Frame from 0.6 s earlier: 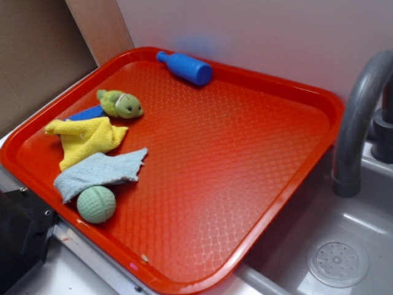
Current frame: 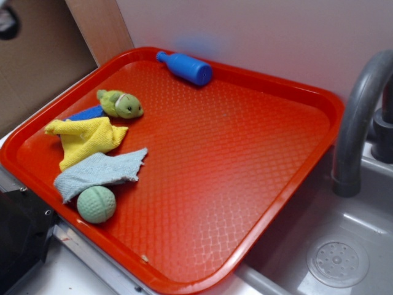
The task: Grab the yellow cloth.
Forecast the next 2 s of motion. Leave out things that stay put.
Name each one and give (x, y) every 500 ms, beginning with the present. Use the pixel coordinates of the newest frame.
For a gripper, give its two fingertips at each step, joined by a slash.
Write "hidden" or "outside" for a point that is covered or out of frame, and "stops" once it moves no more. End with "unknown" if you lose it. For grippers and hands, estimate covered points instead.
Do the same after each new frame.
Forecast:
yellow cloth: (85, 138) (86, 139) (88, 145) (88, 147) (84, 144)
robot's right gripper: outside/(2, 24) (43, 81)/(85, 70) (78, 128)/(118, 124) (90, 134)/(113, 132) (88, 129)/(103, 128)

